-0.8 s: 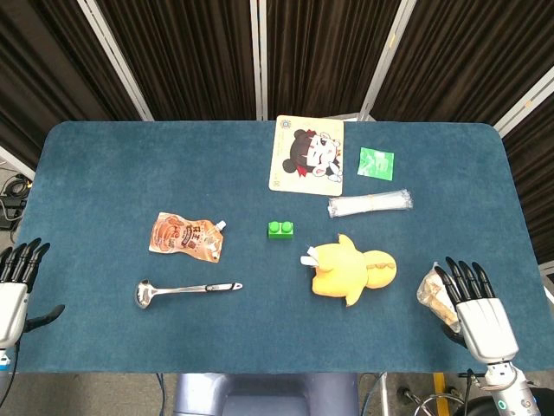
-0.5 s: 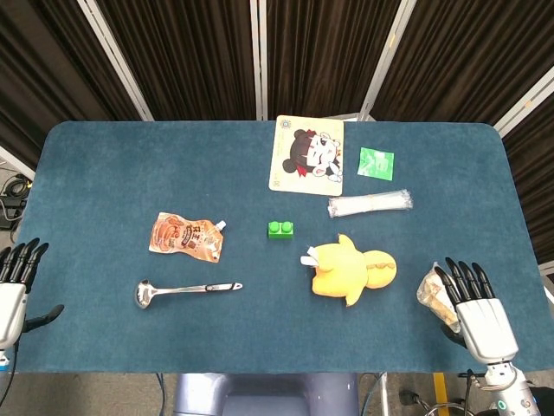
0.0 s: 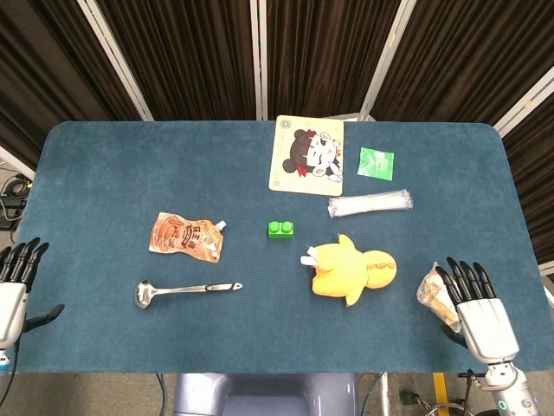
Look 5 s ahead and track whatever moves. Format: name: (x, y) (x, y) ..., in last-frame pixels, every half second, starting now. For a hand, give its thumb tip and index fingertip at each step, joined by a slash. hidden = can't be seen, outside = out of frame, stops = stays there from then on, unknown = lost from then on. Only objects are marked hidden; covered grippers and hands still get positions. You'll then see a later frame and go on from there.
yellow plush toy: (351, 270) (351, 270) (351, 270) (351, 270) (351, 270) (352, 269) (351, 268) (348, 269) (348, 269) (356, 266) (366, 262)
left robot hand: (64, 306)/(48, 244) (63, 306)/(47, 243) (63, 306)/(46, 243) (68, 307)/(54, 245) (72, 309)/(61, 247) stops
right robot hand: (441, 326)/(436, 267) (423, 312)/(411, 257) (394, 299)/(378, 249) (361, 292)/(347, 249) (353, 289)/(340, 247) (358, 287)/(348, 245) (361, 288)/(352, 246) (348, 292)/(336, 251) (340, 295)/(326, 254) (350, 292)/(339, 249) (369, 285)/(361, 240)

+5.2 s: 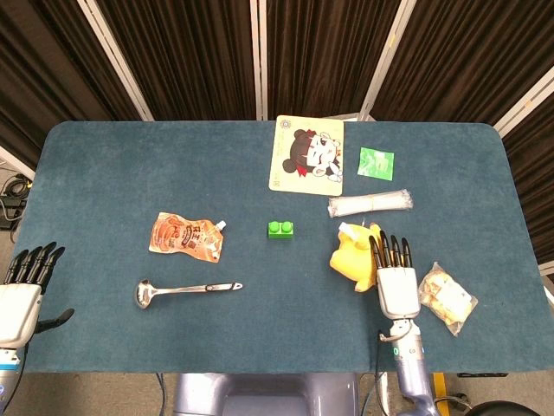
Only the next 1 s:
yellow plush toy: (370, 260) (356, 261) (356, 261)
left robot hand: (74, 310)/(64, 248) (71, 309)/(60, 246) (66, 304)/(50, 242)
right robot hand: (377, 283)/(370, 237) (393, 285)/(386, 235) (427, 299)/(431, 243)

